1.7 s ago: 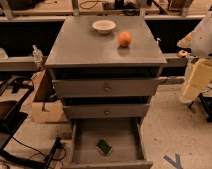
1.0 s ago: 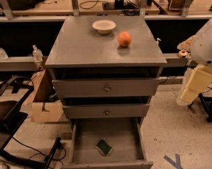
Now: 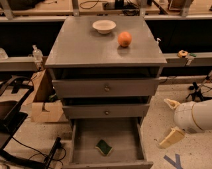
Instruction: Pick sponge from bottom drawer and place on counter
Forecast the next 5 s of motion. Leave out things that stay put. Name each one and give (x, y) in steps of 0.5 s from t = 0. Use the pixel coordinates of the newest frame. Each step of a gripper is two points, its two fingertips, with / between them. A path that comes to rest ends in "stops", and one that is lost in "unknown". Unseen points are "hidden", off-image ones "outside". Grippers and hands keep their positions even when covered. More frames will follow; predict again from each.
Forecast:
robot gripper: (164, 100)/(159, 146) (164, 96)/(154, 138) (163, 92)/(150, 131) (155, 95)/(139, 128) (147, 98)/(130, 125) (145, 104)/(129, 130) (139, 109)/(124, 133) (134, 114)/(119, 136) (134, 123)/(119, 144) (132, 123)/(117, 144) (126, 125)/(113, 145)

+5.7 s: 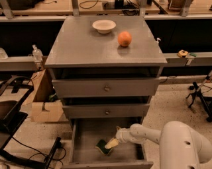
robot gripper: (117, 127)/(105, 148) (115, 132)/(104, 153) (112, 136)/(101, 157) (111, 136)/(100, 157) (109, 136)/(98, 158) (108, 136)/(98, 153) (107, 136)/(99, 149) (107, 137)/(100, 147) stops

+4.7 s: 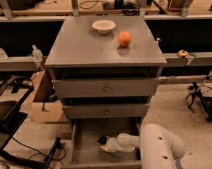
robot gripper: (107, 137)/(100, 147) (107, 137)/(100, 147) (107, 137)/(100, 147) (107, 137)/(100, 147) (107, 137)/(100, 147) (107, 137)/(100, 147) (107, 137)/(100, 147) (106, 137)/(98, 151) (106, 138)/(98, 152) (105, 139)/(99, 150) (103, 136)/(97, 147)

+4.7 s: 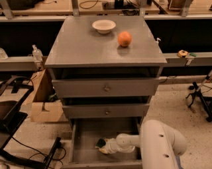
green and yellow sponge: (103, 146) (100, 141) (98, 138) (97, 137) (94, 134) (90, 132) (89, 132) (98, 124) (104, 116) (102, 109) (101, 96)
robot gripper: (105, 140)/(99, 150) (102, 134)/(97, 145) (100, 132)/(95, 143) (99, 131)/(94, 142) (96, 129)/(91, 139) (92, 127)/(87, 138) (92, 126)/(86, 138) (101, 116)/(93, 132) (108, 107)/(98, 123) (106, 100)/(96, 116) (104, 88)/(95, 103)

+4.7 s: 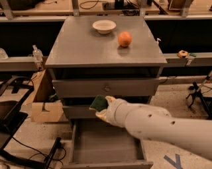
green and yellow sponge: (102, 107) (100, 91) (98, 75) (94, 61) (82, 38) (83, 33) (86, 30) (86, 30) (81, 33) (78, 35) (76, 36)
robot gripper: (106, 98)/(96, 114) (103, 84)/(95, 98) (101, 70)/(93, 81) (96, 57)/(89, 67) (83, 34)/(76, 44) (84, 29)/(77, 39) (87, 26)/(80, 35) (87, 25)/(80, 34) (83, 29)/(75, 37) (80, 31)/(72, 39) (78, 32)/(70, 40)

